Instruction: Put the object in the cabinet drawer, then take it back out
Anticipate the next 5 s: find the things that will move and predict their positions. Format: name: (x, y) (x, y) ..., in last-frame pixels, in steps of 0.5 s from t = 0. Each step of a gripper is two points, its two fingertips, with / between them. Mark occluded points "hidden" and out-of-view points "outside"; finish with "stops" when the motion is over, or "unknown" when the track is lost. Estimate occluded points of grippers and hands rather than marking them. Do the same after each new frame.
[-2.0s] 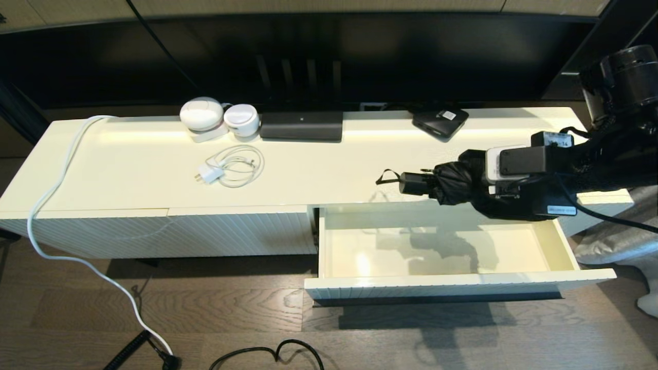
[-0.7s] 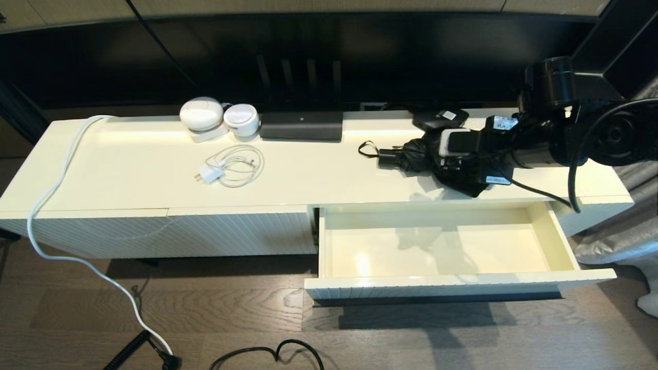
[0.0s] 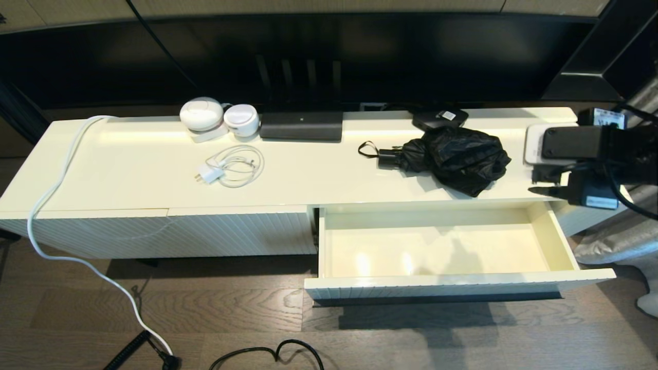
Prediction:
cream drawer with black handle: (444, 251) (444, 251) (444, 251) (444, 251) (444, 251) (444, 251) (444, 251) (443, 246) (441, 237) (438, 229) (436, 224)
robot's right gripper: (530, 190)/(536, 146) (543, 264)/(543, 263) (505, 316)/(505, 315) (475, 339)/(474, 338) (460, 325)/(460, 324) (460, 312)/(460, 311) (452, 296)/(452, 295) (448, 286)/(448, 284) (445, 267)/(445, 266) (442, 249)/(442, 248) (437, 236)/(438, 235)

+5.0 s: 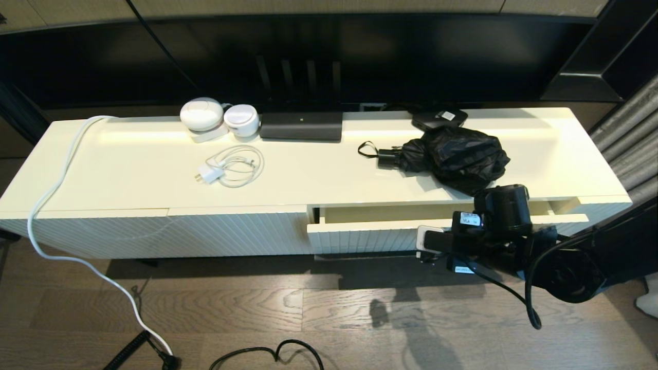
robot's right gripper: (437, 236)/(438, 235) (434, 219)/(434, 218) (435, 213)/(435, 212) (459, 214)/(459, 213) (600, 220)/(601, 218) outside outside outside outside stops

